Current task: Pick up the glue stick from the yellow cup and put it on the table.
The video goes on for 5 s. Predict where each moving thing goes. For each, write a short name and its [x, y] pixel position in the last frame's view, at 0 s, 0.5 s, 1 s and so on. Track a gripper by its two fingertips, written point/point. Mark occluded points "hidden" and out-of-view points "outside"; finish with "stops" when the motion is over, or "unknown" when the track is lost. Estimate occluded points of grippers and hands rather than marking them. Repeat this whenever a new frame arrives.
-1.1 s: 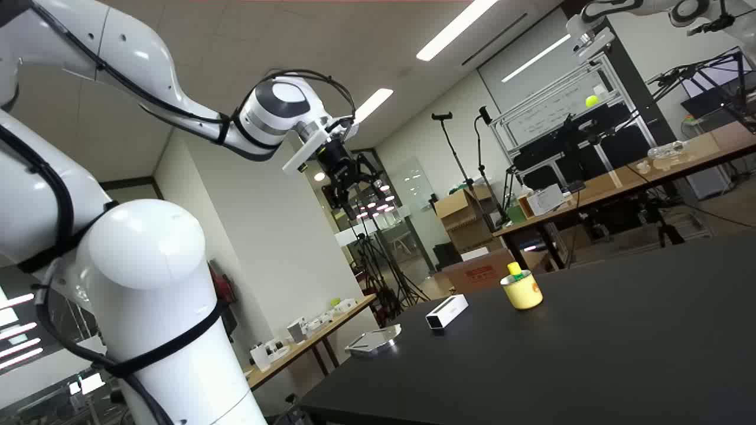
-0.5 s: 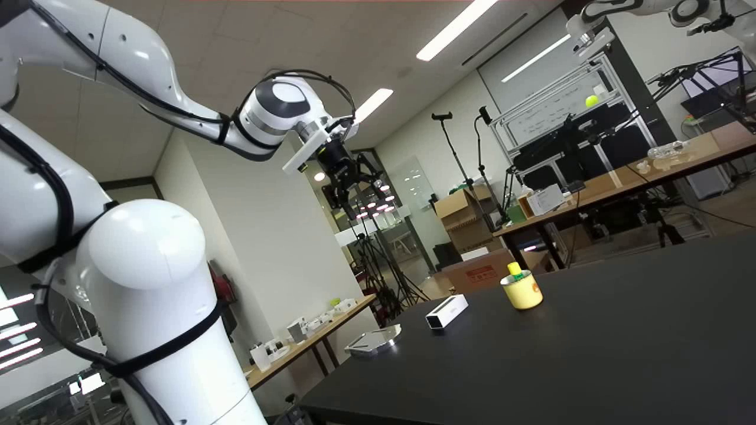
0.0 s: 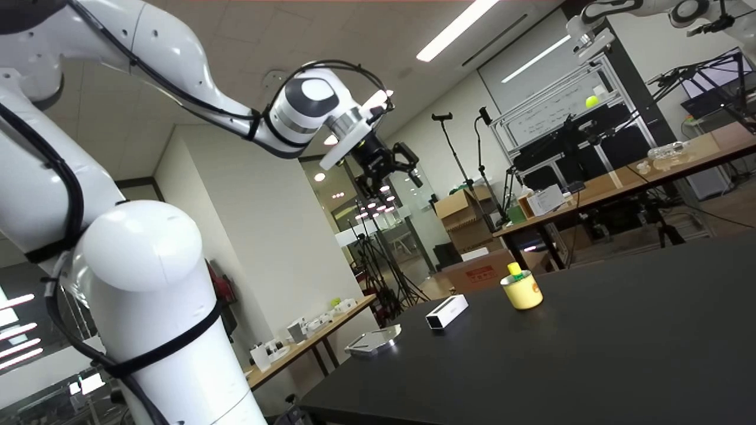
green and yellow glue stick: [520, 282] [520, 282] [520, 282] [520, 282] [520, 282] [520, 282] [520, 282] [520, 282] [520, 282] [516, 275] [511, 263]
gripper: [419, 186]/[391, 206] [484, 188]/[451, 201] [496, 197]/[464, 207] [499, 194]/[466, 204] [511, 202]/[479, 211] [523, 219]/[492, 229] [517, 232]/[488, 243] [520, 247]/[491, 256] [525, 257]/[497, 267] [522, 266]/[507, 271] [517, 261]/[506, 264]

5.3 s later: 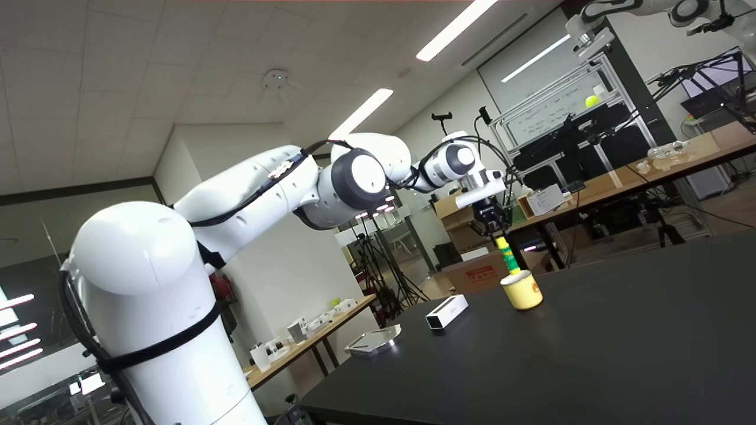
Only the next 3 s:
green and yellow glue stick: [508, 256] [521, 210] [599, 204] [694, 209] hidden hidden hidden
gripper: [508, 242]/[497, 246] [514, 192]/[503, 197] [575, 161]/[561, 167] [702, 162]/[679, 167] outside/[751, 209] outside outside

